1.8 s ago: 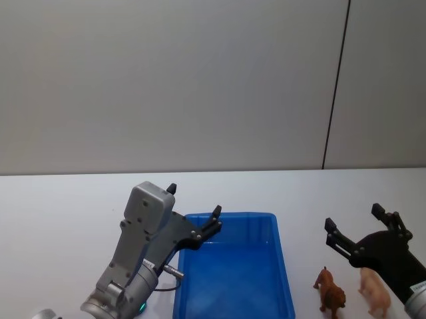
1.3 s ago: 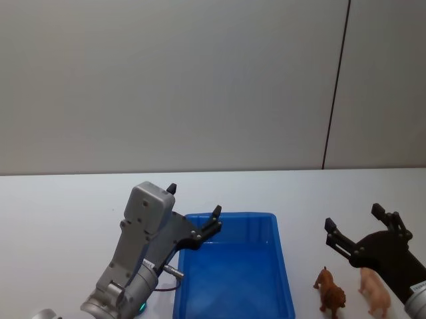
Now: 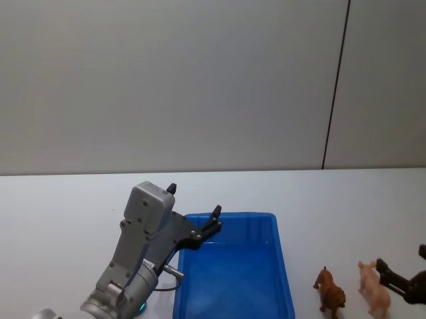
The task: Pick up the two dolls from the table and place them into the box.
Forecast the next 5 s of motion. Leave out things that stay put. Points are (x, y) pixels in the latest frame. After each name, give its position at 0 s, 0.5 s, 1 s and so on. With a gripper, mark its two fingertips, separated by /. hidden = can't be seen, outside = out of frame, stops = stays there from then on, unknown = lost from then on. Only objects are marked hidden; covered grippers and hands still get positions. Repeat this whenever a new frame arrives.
pink toy pig: (375, 289) (375, 289) (375, 289) (374, 288) (373, 272) (358, 242) (319, 217) (255, 253) (212, 295) stops
robot's right gripper: (379, 264)/(420, 250) (378, 288)/(417, 274) (365, 302)/(402, 289) (361, 303)/(384, 296) (366, 294)/(380, 289) (355, 256)/(369, 250) (317, 231)/(329, 223) (266, 242)/(279, 230) (250, 255)/(276, 231) (276, 248)/(306, 225) (303, 262)/(334, 241)

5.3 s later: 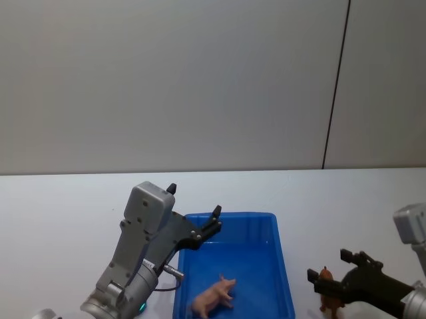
pink toy pig: (213, 296) (213, 296) (213, 296) (213, 296) (213, 296) (212, 297) (205, 298) stops
brown toy lion: (330, 292) (330, 292) (332, 287) (333, 271) (323, 234) (288, 224) (252, 269) (241, 286) stops
robot's left gripper: (173, 185)/(216, 206) (173, 185)/(216, 206) (173, 185)/(216, 206) (173, 185)/(216, 206) (173, 185)/(216, 206) (173, 185)/(216, 206) (173, 185)/(216, 206) (173, 185)/(216, 206) (170, 186)/(213, 207) (138, 205)/(181, 227) (111, 242)/(154, 261)
robot's right gripper: (310, 275)/(341, 255) (312, 289)/(342, 272) (321, 294)/(338, 283) (328, 275)/(341, 267) (317, 232)/(331, 223) (279, 226)/(294, 215) (259, 244)/(287, 222) (290, 241)/(322, 219) (317, 244)/(349, 222) (325, 245)/(357, 223) (327, 245)/(359, 223)

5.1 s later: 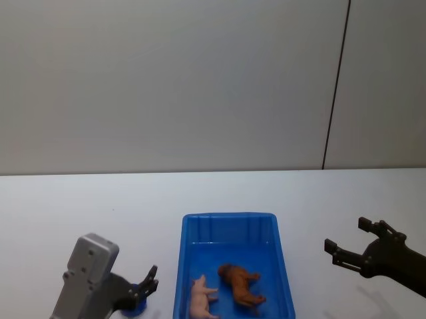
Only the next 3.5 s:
round blue toy: (132, 300) (132, 300) (132, 300) (132, 300) (130, 299) (126, 283) (137, 238) (183, 211)
robot's left gripper: (108, 249)/(151, 267) (110, 277)/(151, 295) (118, 286)/(158, 304) (112, 286)/(151, 303) (115, 289)/(143, 301) (117, 277)/(136, 286) (125, 231)/(141, 239) (175, 200)/(193, 211)

